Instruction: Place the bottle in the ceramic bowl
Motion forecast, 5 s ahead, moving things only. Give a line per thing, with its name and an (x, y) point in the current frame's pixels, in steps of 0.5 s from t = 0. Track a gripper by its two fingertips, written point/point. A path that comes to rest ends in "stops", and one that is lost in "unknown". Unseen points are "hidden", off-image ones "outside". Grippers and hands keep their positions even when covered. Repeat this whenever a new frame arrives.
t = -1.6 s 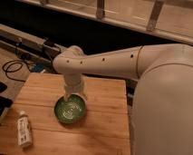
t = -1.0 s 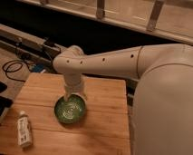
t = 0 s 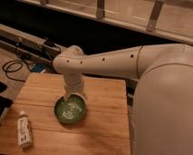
small white labelled bottle: (24, 130) (24, 130) (24, 130) (24, 130) (24, 130) (24, 130) (24, 130) (24, 130) (24, 130) (20, 130) (16, 129)
robot's right gripper: (68, 101)/(87, 99) (68, 101)/(87, 99) (57, 96)/(76, 93) (32, 104)/(52, 97) (31, 105)/(52, 98) (13, 115)/(34, 104) outside/(14, 117) outside/(17, 117) (11, 137)/(32, 125) (6, 141)/(28, 130) (4, 141)/(25, 130)

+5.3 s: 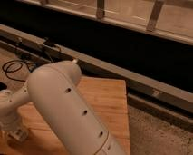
small white labelled bottle: (14, 129) (15, 129) (14, 131) (15, 131) (12, 129) (8, 124) (6, 119) (6, 119) (7, 113) (18, 102) (44, 94)
robot's right gripper: (6, 140)/(26, 130) (13, 138)/(20, 134) (16, 136)/(18, 135) (17, 135)/(19, 134) (16, 134)/(18, 133) (9, 127)/(11, 126) (9, 121)/(11, 120) (9, 121)/(11, 120) (8, 120)/(10, 119) (19, 102)/(20, 101) (46, 93)/(47, 92)

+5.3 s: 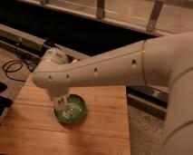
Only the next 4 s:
small white labelled bottle: (61, 98) (69, 105) (61, 100) (52, 94) (56, 92) (64, 96) (68, 100) (70, 103) (71, 106)
robot's right gripper: (60, 97)/(62, 96) (70, 104)/(71, 103) (59, 98)/(60, 98) (51, 93)/(53, 93) (58, 93)/(59, 93) (67, 97)/(68, 97) (70, 103)/(75, 102) (64, 105)/(81, 101) (62, 105)/(83, 101)

